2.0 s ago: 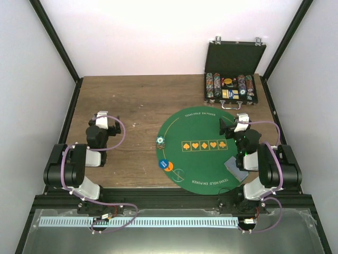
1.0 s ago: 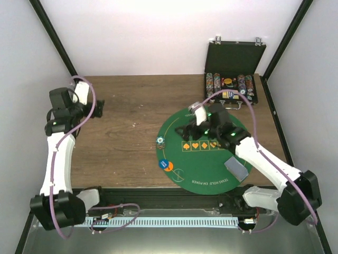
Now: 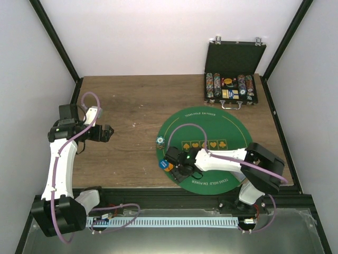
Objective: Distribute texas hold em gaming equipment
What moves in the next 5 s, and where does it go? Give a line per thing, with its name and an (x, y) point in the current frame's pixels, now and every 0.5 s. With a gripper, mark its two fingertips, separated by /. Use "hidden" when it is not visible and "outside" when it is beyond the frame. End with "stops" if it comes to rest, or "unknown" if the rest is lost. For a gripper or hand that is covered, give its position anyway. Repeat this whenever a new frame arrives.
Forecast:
clear round dealer button: (178, 175) (180, 173) (192, 147) (203, 122) (203, 123) hidden (203, 123) stops
blue small blind button: (164, 164) (164, 164) (164, 164) (164, 164) (164, 164) (164, 164) (164, 164) (164, 163) (164, 162) (168, 158) (188, 138)
right gripper: (180, 181)/(172, 173) (182, 178)/(175, 170) (191, 152)/(186, 143) (199, 127)/(196, 116) (190, 139)/(185, 128) (177, 164)/(168, 156) (172, 176)/(162, 169) (168, 173)/(158, 167) (169, 171)/(160, 165) (173, 166)/(164, 161) (194, 145)/(187, 138)

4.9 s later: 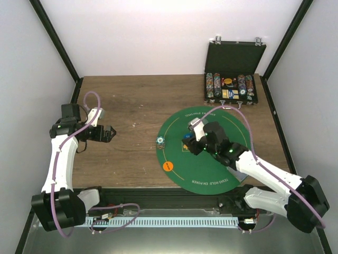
blue small blind button: (188, 138) hidden hidden hidden hidden (236, 140) stops
right gripper: (190, 147)/(183, 140) (216, 137)/(213, 126) (229, 140)/(231, 129) (225, 139)/(226, 128) (205, 143)/(202, 132) (178, 179)/(169, 170) (172, 179)/(163, 171) (171, 176)/(163, 168) (171, 179)/(164, 170) (178, 182)/(172, 174) (184, 186)/(180, 178)

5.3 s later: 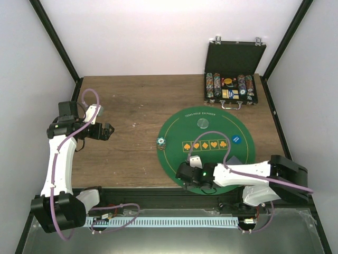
left gripper: (115, 128)/(111, 136) (115, 125)/(111, 133) (115, 122)/(111, 130) (116, 122)/(112, 130) (116, 122)/(112, 130) (116, 122)/(112, 130) (116, 122)/(112, 130) (116, 122)/(112, 130) (116, 122)/(112, 130) (126, 125)/(122, 132) (138, 129)/(133, 135)
right gripper: (188, 188)/(184, 180) (182, 166)/(176, 157) (174, 140)/(165, 129) (161, 149)/(151, 139) (161, 151)/(152, 142) (162, 150)/(153, 142) (162, 149)/(154, 141) (161, 143)/(152, 135) (200, 131)/(195, 120) (219, 128)/(216, 116) (231, 128)/(229, 116)

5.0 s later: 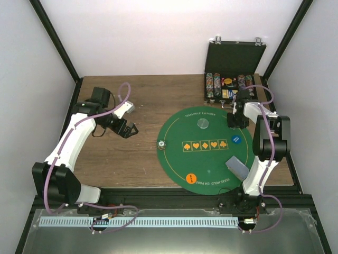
left gripper: (138, 129)/(133, 135) (137, 129)/(132, 135) (137, 129)/(132, 135) (147, 136)/(140, 143) (159, 145)/(149, 148) (167, 149)/(155, 151) stops
right gripper: (231, 128)/(229, 116) (232, 128)/(229, 116) (229, 127)/(227, 115) (224, 120)/(223, 108) (220, 117)/(219, 103) (218, 116)/(216, 101) (218, 120)/(215, 106) (219, 121)/(216, 107) (219, 121)/(216, 107) (218, 122)/(216, 108) (218, 124)/(215, 110)

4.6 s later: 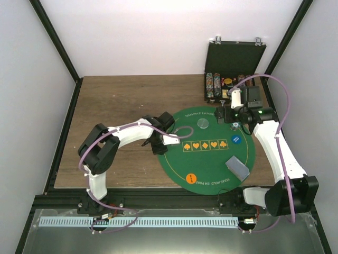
left gripper: (166, 148)/(156, 149) (165, 148)/(156, 150) (165, 153)/(155, 154) (169, 168)/(160, 166) (173, 176)/(163, 173) (174, 176)/(165, 172) (176, 175)/(167, 172) (172, 172)/(160, 169) (167, 166)/(152, 167) (161, 160)/(144, 163) (158, 159)/(141, 163)
right gripper: (218, 123)/(215, 108) (218, 124)/(214, 110) (218, 124)/(214, 110) (218, 124)/(214, 110) (218, 124)/(214, 110) (218, 124)/(214, 111) (219, 125)/(214, 111) (221, 134)/(215, 122) (223, 147)/(215, 135) (228, 165)/(218, 156) (234, 177)/(224, 169)

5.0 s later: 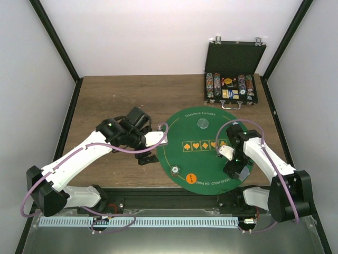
deck of blue-backed cards: (238, 168) (238, 168) (238, 168) (237, 167) (223, 148) (171, 134) (162, 143) (153, 152) (148, 158) stops
left gripper: (158, 159)/(141, 164) (158, 159)/(141, 164) (158, 159)/(141, 164) (158, 159)/(141, 164) (155, 155)/(138, 160) (126, 140)/(114, 149) (124, 139)/(113, 147) (123, 138)/(112, 146) (128, 142)/(118, 149) (145, 154)/(134, 160) (152, 161)/(140, 166)
right gripper: (234, 177)/(224, 169) (235, 179)/(225, 172) (236, 180)/(225, 173) (237, 177)/(227, 169) (225, 157)/(215, 151) (179, 142)/(170, 141) (168, 149)/(160, 147) (159, 157)/(152, 155) (160, 156)/(152, 152) (178, 139)/(168, 128) (184, 134)/(173, 122)

